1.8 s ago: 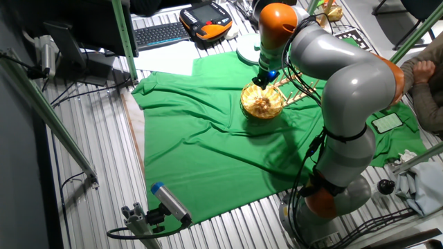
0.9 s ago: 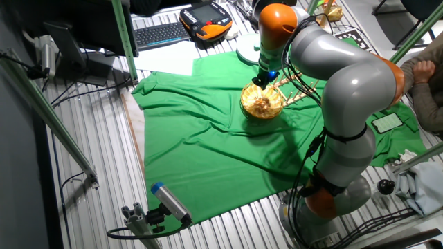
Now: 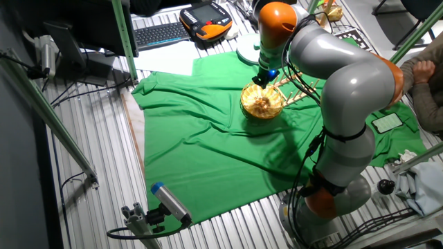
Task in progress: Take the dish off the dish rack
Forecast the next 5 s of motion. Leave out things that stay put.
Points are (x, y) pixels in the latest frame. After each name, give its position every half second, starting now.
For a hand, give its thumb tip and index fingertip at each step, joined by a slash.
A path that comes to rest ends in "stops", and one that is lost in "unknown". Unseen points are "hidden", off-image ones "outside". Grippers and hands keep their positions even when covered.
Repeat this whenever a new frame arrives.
human hand on the right: (424, 64)/(433, 62) (424, 64)/(433, 62) (424, 64)/(433, 62) (424, 64)/(433, 62) (424, 64)/(433, 62) (424, 64)/(433, 62) (424, 64)/(433, 62) (424, 64)/(433, 62) (423, 63)/(432, 62) (422, 62)/(431, 59) (403, 114)/(407, 106)

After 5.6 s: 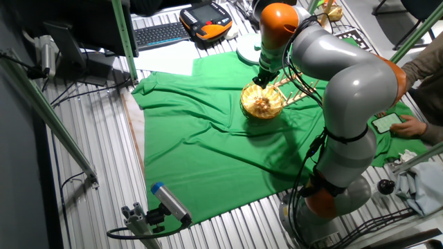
human hand on the left: (387, 110)/(381, 116) (387, 110)/(381, 116) (387, 110)/(380, 116) (391, 109)/(384, 117) (410, 109)/(405, 118) stops
human hand on the right: (390, 128)/(401, 116) (390, 129)/(401, 117) (391, 128)/(401, 116) (396, 116)/(403, 109) (401, 107)/(408, 95) (404, 106)/(403, 97) stops

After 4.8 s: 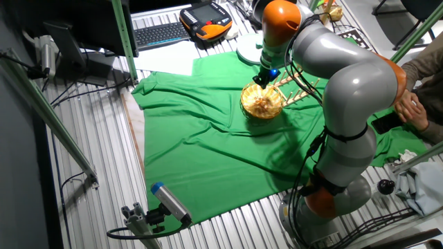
human hand with dark sleeve: outside outside outside outside outside outside outside (167, 6)/(165, 11) (168, 16)/(168, 22) (173, 23)/(173, 31) (166, 14)/(168, 24)

